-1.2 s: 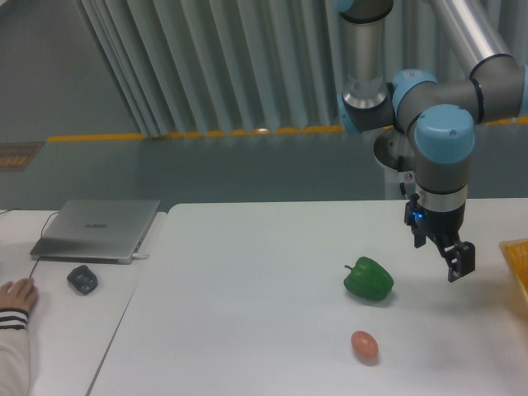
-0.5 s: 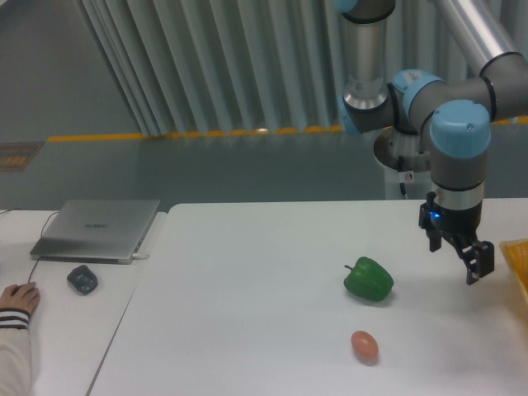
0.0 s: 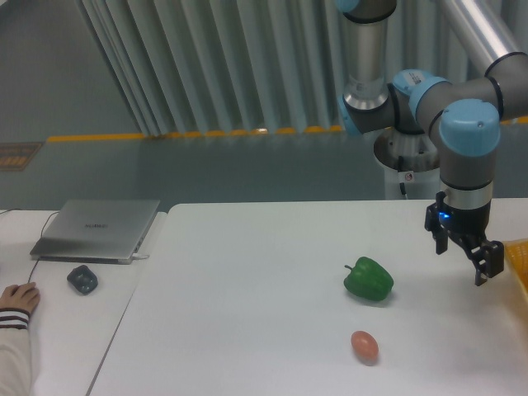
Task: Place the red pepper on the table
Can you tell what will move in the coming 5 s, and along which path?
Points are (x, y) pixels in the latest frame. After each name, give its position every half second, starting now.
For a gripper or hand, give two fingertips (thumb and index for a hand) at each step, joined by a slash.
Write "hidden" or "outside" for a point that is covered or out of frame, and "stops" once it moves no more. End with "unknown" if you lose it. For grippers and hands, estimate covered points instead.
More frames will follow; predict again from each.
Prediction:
person's hand: (6, 290)/(16, 285) (6, 290)/(16, 285) (6, 290)/(16, 285) (6, 290)/(16, 285) (6, 290)/(16, 285) (6, 290)/(16, 284) (5, 290)/(15, 284) (5, 290)/(15, 285) (5, 290)/(15, 285) (3, 288)/(11, 283) (0, 286)/(4, 281)
gripper: (480, 280)/(443, 253) (502, 284)/(462, 256) outside/(526, 253) outside outside outside outside outside outside outside outside

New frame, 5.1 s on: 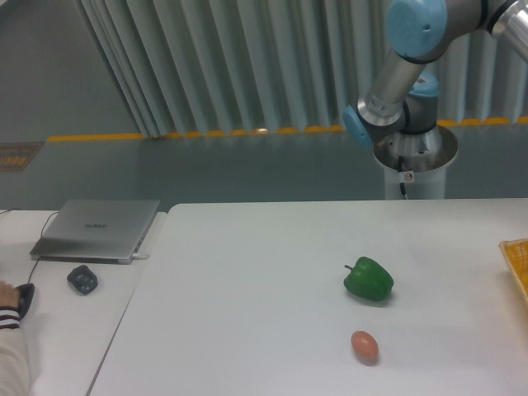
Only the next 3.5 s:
red bell pepper: hidden hidden hidden (505, 295) (478, 322) (447, 339) (438, 343) (436, 343)
gripper: outside outside outside (520, 299)/(489, 281) (498, 325)/(466, 311) (467, 344)/(439, 329) (457, 343)/(424, 325) (471, 342)/(427, 320)

